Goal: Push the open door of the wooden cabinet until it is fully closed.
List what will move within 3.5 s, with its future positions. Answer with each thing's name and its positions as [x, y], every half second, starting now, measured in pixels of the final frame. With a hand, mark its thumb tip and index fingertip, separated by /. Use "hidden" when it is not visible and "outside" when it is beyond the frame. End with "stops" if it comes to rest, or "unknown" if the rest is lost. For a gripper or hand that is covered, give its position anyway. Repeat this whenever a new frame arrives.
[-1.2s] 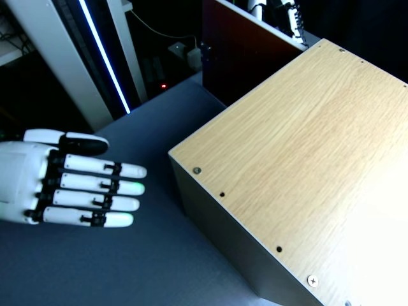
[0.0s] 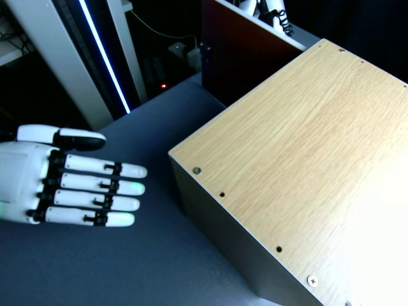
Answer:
red-brown cabinet door: [246, 66] [235, 74] [228, 84] [223, 93] [222, 105] [228, 123] hidden hidden
right robot hand: [242, 21]/[280, 43] [233, 29]/[269, 51] [225, 34]/[259, 58] [218, 41]/[251, 66] [214, 52]/[246, 75] [216, 60]/[247, 86] [224, 50]/[256, 81] [229, 43]/[263, 76]

